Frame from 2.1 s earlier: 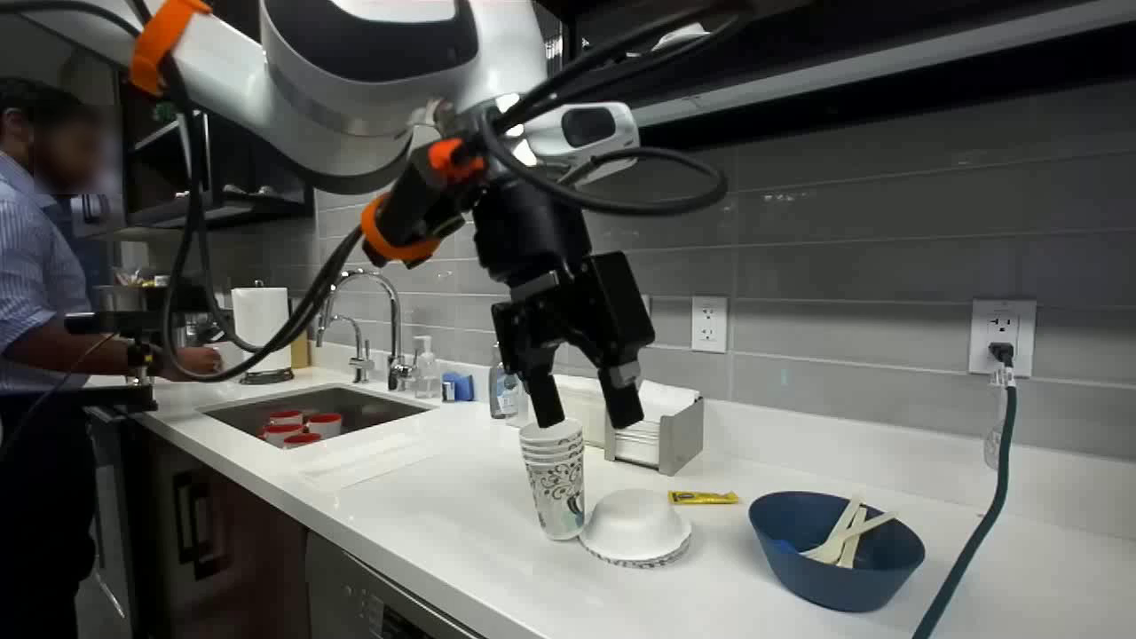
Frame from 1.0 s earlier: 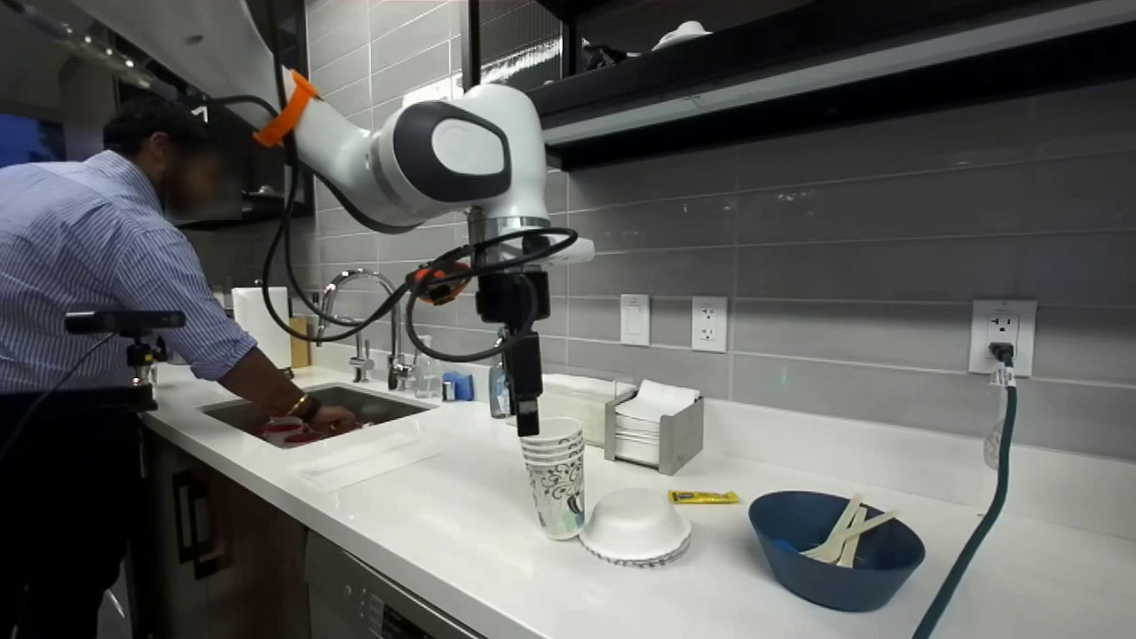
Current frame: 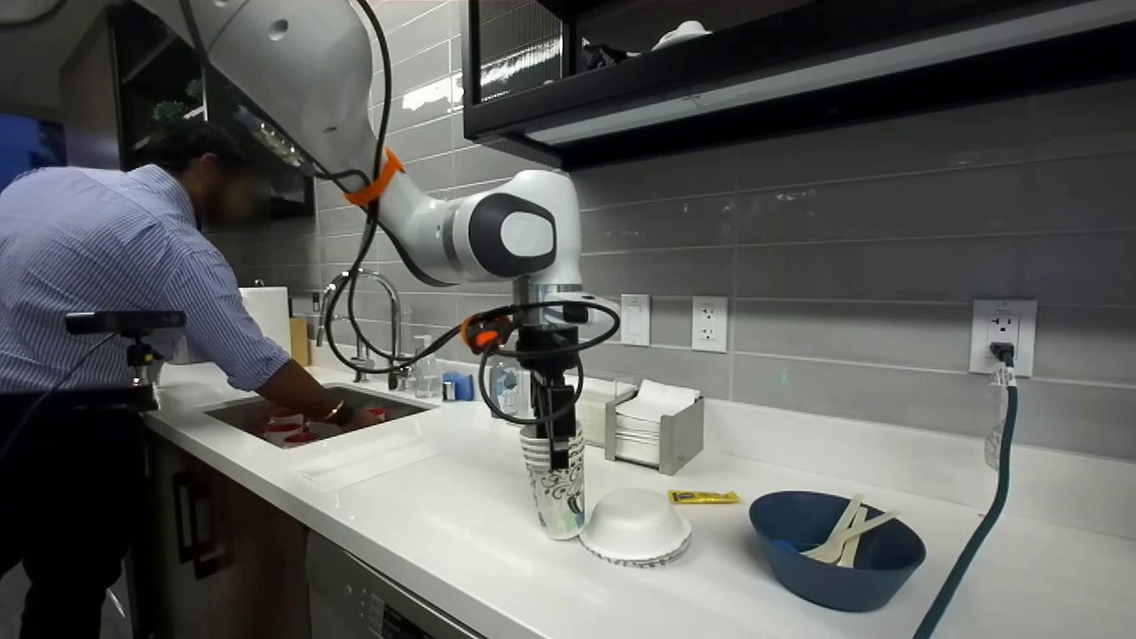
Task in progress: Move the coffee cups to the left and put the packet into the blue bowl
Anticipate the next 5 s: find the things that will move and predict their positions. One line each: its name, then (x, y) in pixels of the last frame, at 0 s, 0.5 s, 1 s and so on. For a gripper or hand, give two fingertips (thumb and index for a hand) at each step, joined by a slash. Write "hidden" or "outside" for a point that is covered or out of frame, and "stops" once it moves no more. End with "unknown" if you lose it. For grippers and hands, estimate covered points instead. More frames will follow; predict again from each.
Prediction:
stack of patterned paper coffee cups: (556, 479) (556, 479) (553, 465) (542, 447) (511, 424) (525, 423) (512, 433) stops
hand on the right: (359, 410)/(364, 421) (247, 338)/(261, 352) (312, 379)/(322, 391) (365, 409)/(373, 420) (367, 401)/(378, 414) (321, 371)/(323, 385) outside outside outside outside outside
gripper: (560, 467)/(546, 445) (562, 486)/(556, 474) (565, 479)/(563, 477) (547, 429)/(546, 428) (522, 423)/(521, 422) (531, 426)/(530, 425) (515, 439)/(514, 437) (515, 438)/(514, 430) (524, 410)/(520, 395) (591, 378)/(579, 368) (651, 437)/(643, 421)

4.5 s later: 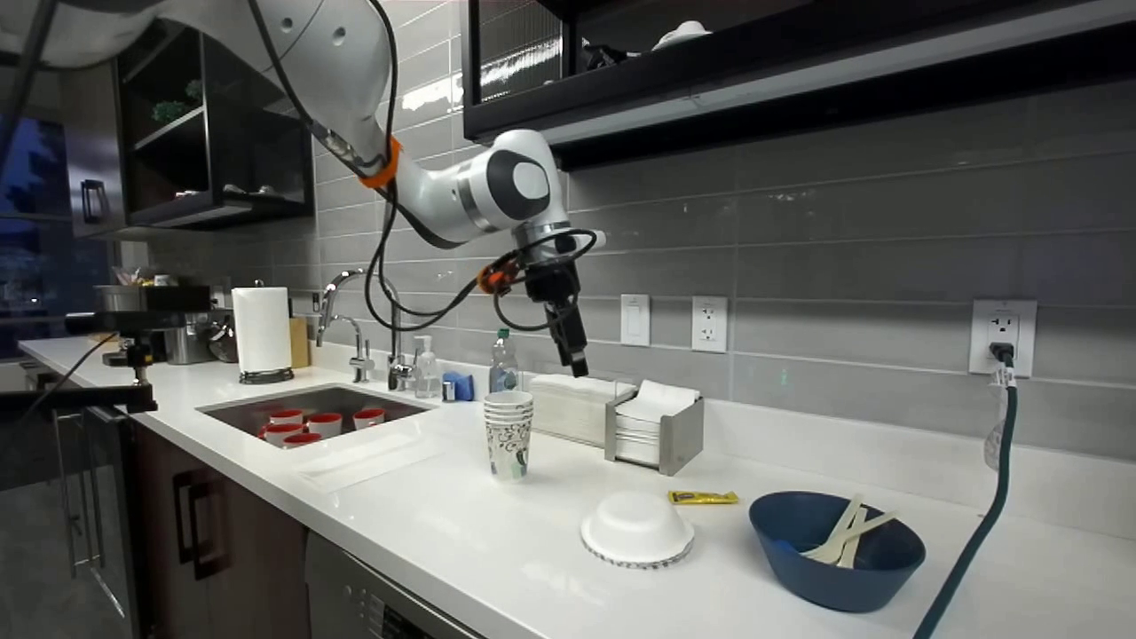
yellow packet: (703, 497) (703, 497) (703, 497) (703, 497) (703, 497) (704, 497) (707, 496) (706, 481) (699, 438) (719, 441) (763, 478)
gripper: (583, 376)/(572, 365) (651, 438)/(643, 421) (677, 459)/(663, 442) (704, 490)/(685, 467) (690, 493)/(678, 477) (686, 499)/(674, 482) (682, 504)/(679, 498) (679, 487)/(678, 486) (665, 442)/(665, 441) (692, 437)/(692, 436) (745, 485)/(745, 484)

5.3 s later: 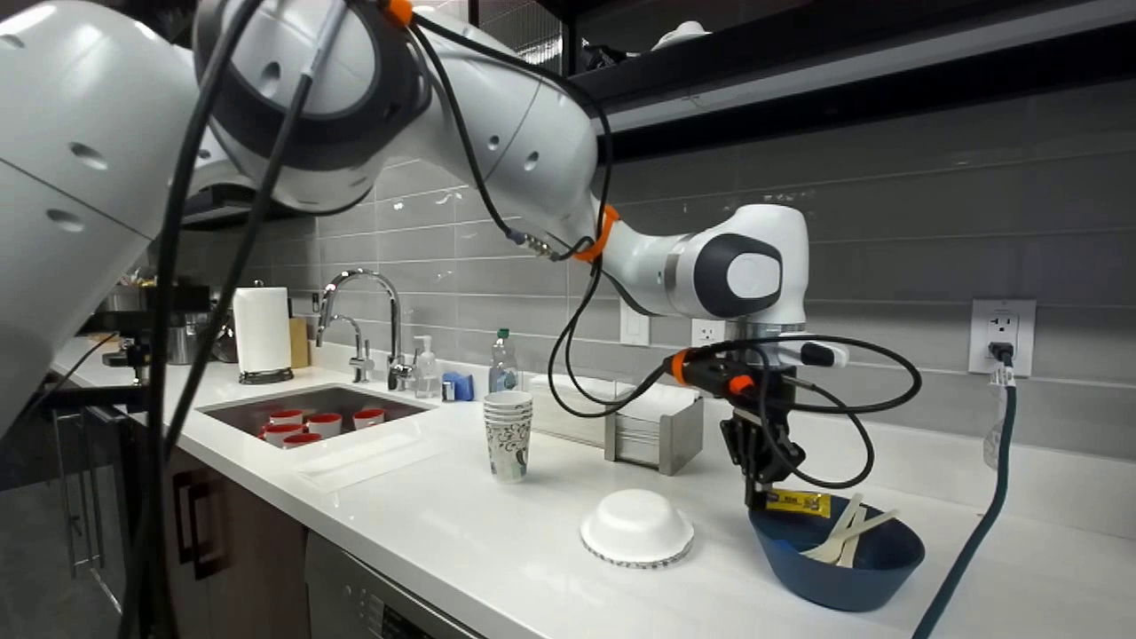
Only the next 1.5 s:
yellow packet: (793, 502) (807, 536) (815, 556) (815, 556)
gripper: (757, 508)/(757, 508) (777, 513)/(769, 508) (764, 478)/(732, 460) (756, 440)/(706, 415)

